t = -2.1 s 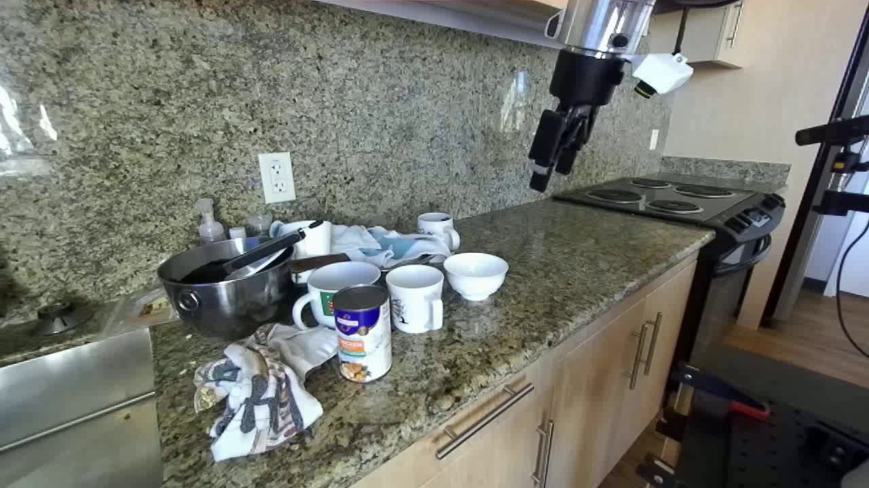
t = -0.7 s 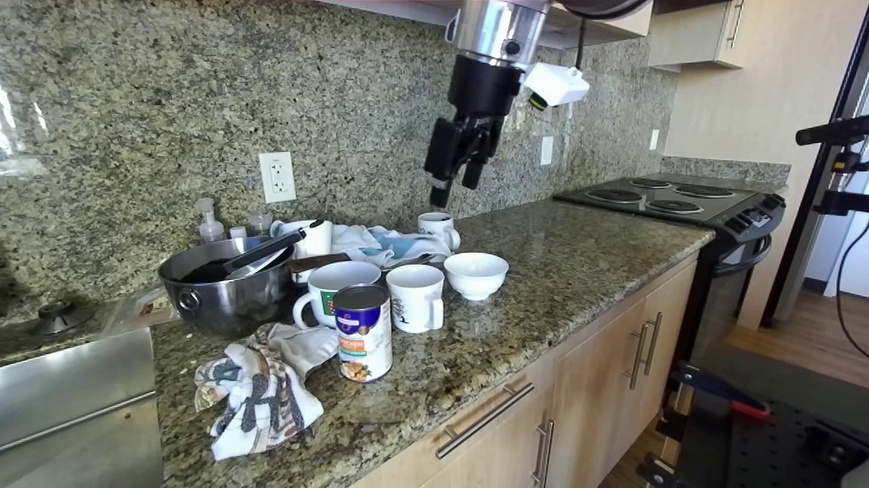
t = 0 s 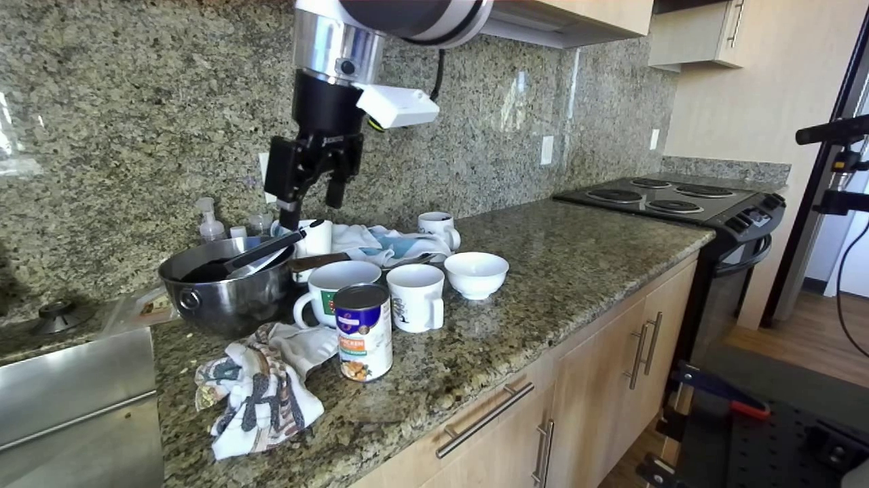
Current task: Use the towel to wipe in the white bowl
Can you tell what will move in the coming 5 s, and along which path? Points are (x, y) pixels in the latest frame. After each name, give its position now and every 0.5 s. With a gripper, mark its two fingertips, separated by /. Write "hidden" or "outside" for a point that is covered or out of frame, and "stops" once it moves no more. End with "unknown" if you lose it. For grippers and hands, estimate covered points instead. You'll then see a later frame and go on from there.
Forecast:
patterned white towel: (265, 386) (265, 386) (265, 386) (265, 386) (265, 386) (265, 386) (266, 388) (266, 387) (264, 379) (264, 351) (271, 305)
gripper: (329, 206)/(289, 226) (283, 240)/(239, 264) (278, 267)/(235, 294) (270, 295)/(223, 325) (276, 325)/(228, 361) (291, 355)/(245, 398) (278, 376)/(229, 424) (278, 389)/(244, 422) (267, 388)/(257, 396) (256, 343)/(248, 349) (272, 256)/(263, 258)

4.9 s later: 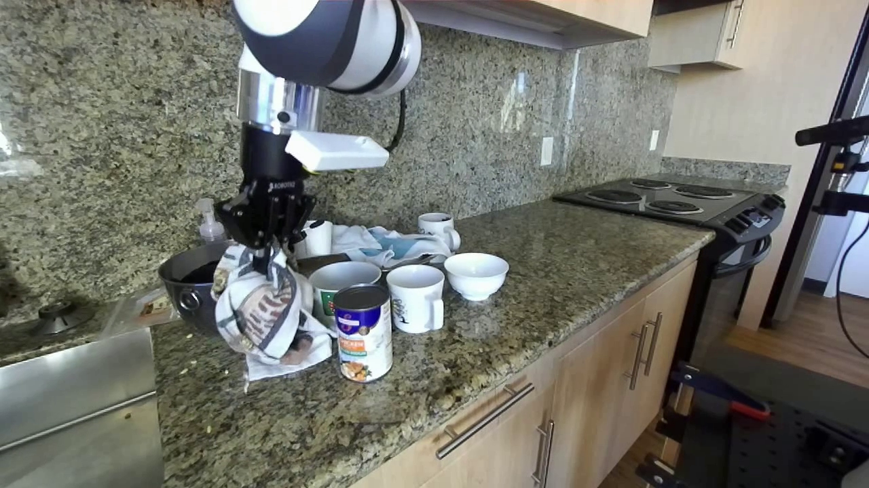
patterned white towel: (269, 310) (287, 272) (323, 245) (381, 224) (430, 206) (432, 207) (441, 214) (451, 230) (457, 250) (460, 262) (460, 261)
gripper: (269, 268)/(261, 271) (299, 186)/(291, 187) (361, 154)/(354, 154) (424, 143)/(416, 142) (459, 144)/(452, 143) (460, 145)/(452, 144) (474, 155)/(466, 155) (488, 182)/(480, 182) (497, 218)/(489, 219) (494, 239)/(487, 239) (494, 227)/(487, 227)

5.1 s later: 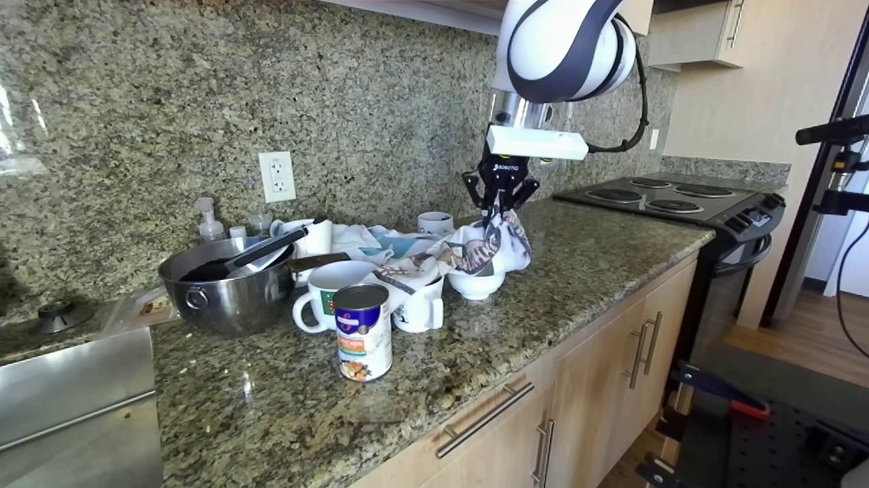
patterned white towel: (460, 260) (456, 265) (451, 271) (449, 272) (448, 272) (445, 272) (442, 272) stops
white bowl: (475, 275) (475, 275) (473, 275) (472, 276) (470, 273) (467, 273) (463, 276) stops
gripper: (494, 227)/(487, 227) (482, 240)/(475, 240) (469, 265)/(462, 265) (470, 280)/(463, 280) (474, 275)/(468, 276) (463, 280)/(457, 280) (473, 285)/(466, 286) (466, 284)/(460, 285) (454, 289)/(448, 290) (471, 289)/(464, 290) (464, 285)/(457, 287)

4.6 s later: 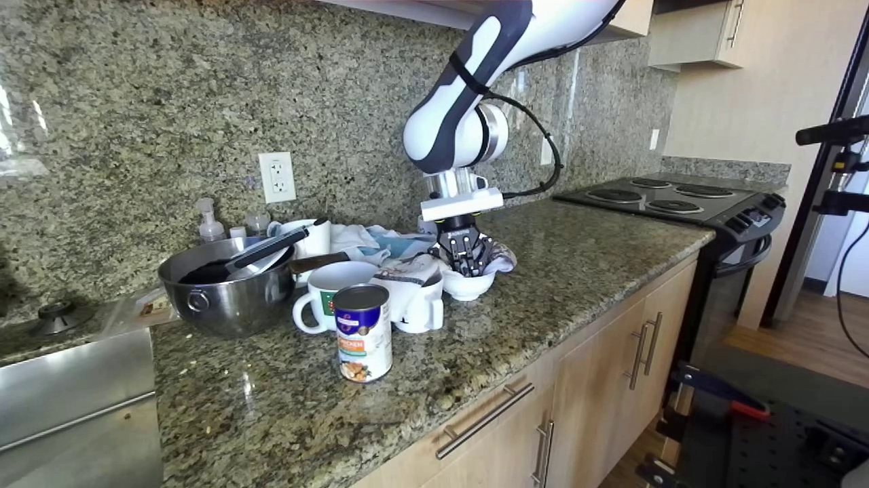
patterned white towel: (440, 272) (436, 272) (438, 272) (439, 272) (438, 270) (437, 265) (437, 253) (436, 255) (414, 255) (386, 256) (358, 257)
gripper: (472, 288)/(465, 289) (463, 285)/(456, 286) (466, 285)/(460, 286) (467, 284)/(460, 285) (460, 270)/(454, 271) (456, 236)/(449, 237) (450, 209)/(443, 210) (451, 215)/(444, 216) (411, 211)/(404, 211) (361, 208)/(352, 210) (312, 215)/(302, 217)

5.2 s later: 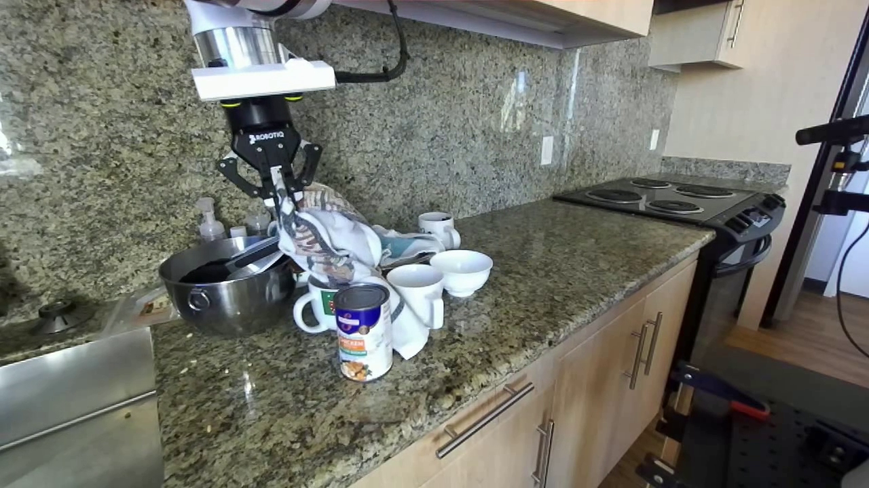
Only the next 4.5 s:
patterned white towel: (346, 258) (305, 269) (265, 281) (239, 294) (245, 311) (253, 312) (261, 304) stops
steel mixing bowl: (227, 287) (220, 288) (213, 289) (209, 290) stops
gripper: (293, 219)/(283, 222) (257, 240)/(247, 243) (207, 258)/(195, 261) (191, 279)/(179, 282) (202, 308)/(191, 312) (212, 314)/(195, 321) (237, 307)/(181, 329) (245, 289)/(175, 315) (250, 257)/(181, 279) (284, 211)/(221, 228)

